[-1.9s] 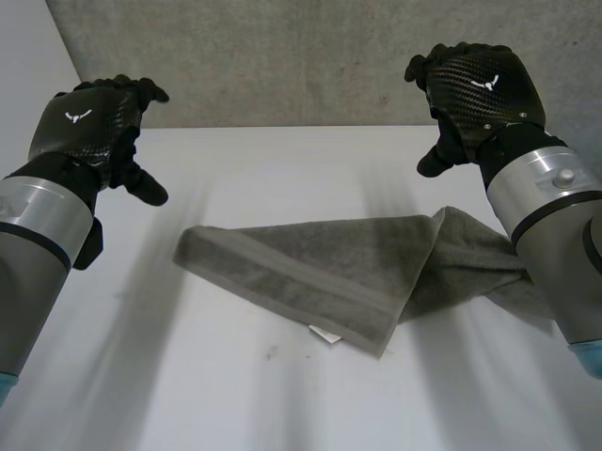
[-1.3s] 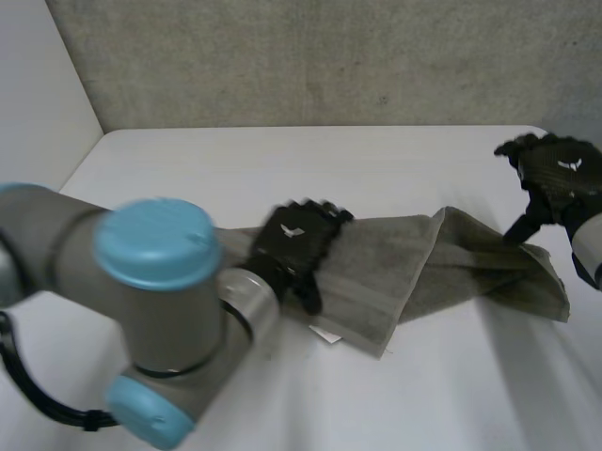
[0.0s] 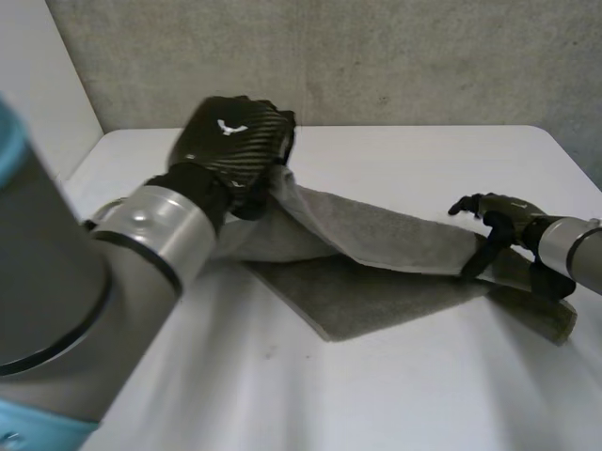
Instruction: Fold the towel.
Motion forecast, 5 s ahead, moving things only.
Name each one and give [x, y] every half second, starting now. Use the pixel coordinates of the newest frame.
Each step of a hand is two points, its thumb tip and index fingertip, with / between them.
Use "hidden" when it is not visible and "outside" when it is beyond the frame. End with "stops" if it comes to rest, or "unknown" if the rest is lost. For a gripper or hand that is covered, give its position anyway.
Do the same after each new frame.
gray towel: [358, 258] [331, 263] [332, 280] [328, 272] [323, 265] [321, 257] [326, 253] [332, 248] [345, 275] [329, 108] [317, 221]
left robot hand: [277, 179]/[290, 150] [181, 195]/[192, 176] [167, 211]/[175, 193] [172, 200]/[181, 178] [178, 188]/[188, 162] [179, 184]/[190, 157] [167, 211]/[176, 190] [155, 239]/[163, 223] [160, 270]/[169, 255] outside [169, 212]/[177, 195]
right robot hand: [466, 275]/[451, 212] [490, 253]/[471, 182] [514, 329]/[493, 267] [506, 286]/[488, 238] [499, 243]/[484, 209] [493, 213]/[480, 190] [493, 236]/[476, 213] [493, 259]/[473, 235] [501, 298]/[480, 282] [535, 88]/[522, 73] [449, 249]/[429, 225]

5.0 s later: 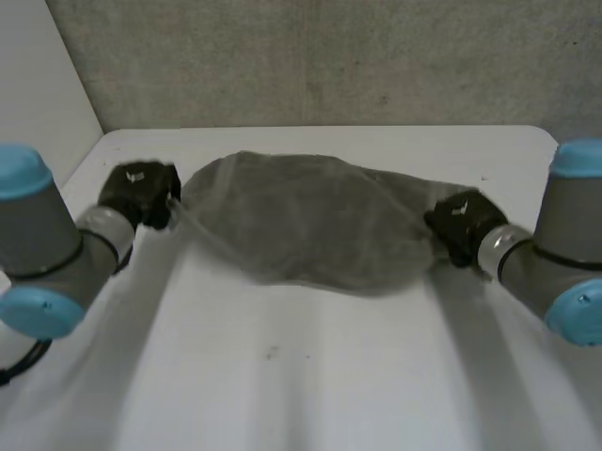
gray towel: [317, 221] [340, 232] [348, 251] [348, 251] [345, 250] [342, 259] [341, 257] [341, 253] [341, 248] [360, 248] [383, 250]
left robot hand: [169, 212]/[177, 195] [158, 226]/[166, 210] [149, 228]/[156, 212] [149, 232]/[156, 217] [149, 235]/[157, 219] [140, 255]/[149, 239] [152, 246]/[164, 217] [171, 228]/[185, 183] [189, 210]/[206, 150] [187, 226]/[207, 158] [179, 251]/[203, 177]
right robot hand: [449, 249]/[429, 225] [498, 282]/[481, 241] [502, 318]/[488, 277] [492, 340]/[473, 299] [488, 329]/[472, 304] [514, 323]/[500, 301] [516, 295]/[502, 262] [510, 261]/[497, 214] [504, 228]/[491, 166] [531, 225]/[517, 169] [567, 230]/[552, 183]

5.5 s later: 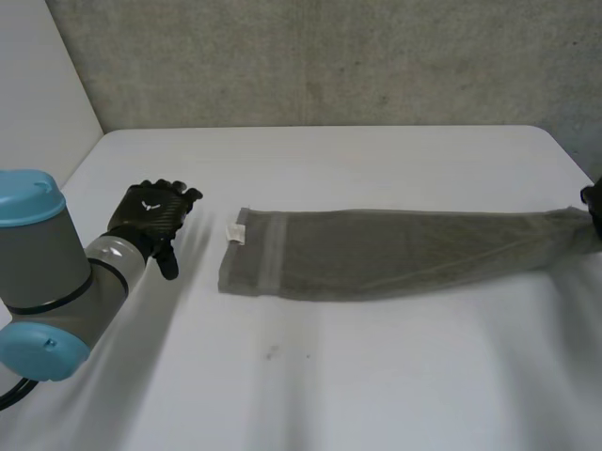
gray towel: [406, 252] [370, 254] [333, 256] [317, 254] [320, 252] [323, 255] [331, 256] [331, 261] [313, 268] stops
left robot hand: [171, 275]/[199, 195] [212, 262]/[241, 178] [252, 249]/[282, 161] [244, 243]/[262, 161] [217, 251]/[226, 173] [212, 272]/[228, 188] [209, 285]/[229, 199] [199, 274]/[215, 186] [226, 252]/[239, 161] [280, 261]/[295, 173] [266, 284]/[281, 201]
right robot hand: [600, 235]/[586, 198] [514, 251]/[494, 199] [426, 268]/[401, 199] [400, 276]/[380, 225] [421, 277]/[407, 247] [424, 284]/[410, 249] [432, 275]/[420, 242] [368, 271]/[355, 249] [290, 279]/[271, 241] [358, 260]/[335, 188] [370, 268]/[343, 199]

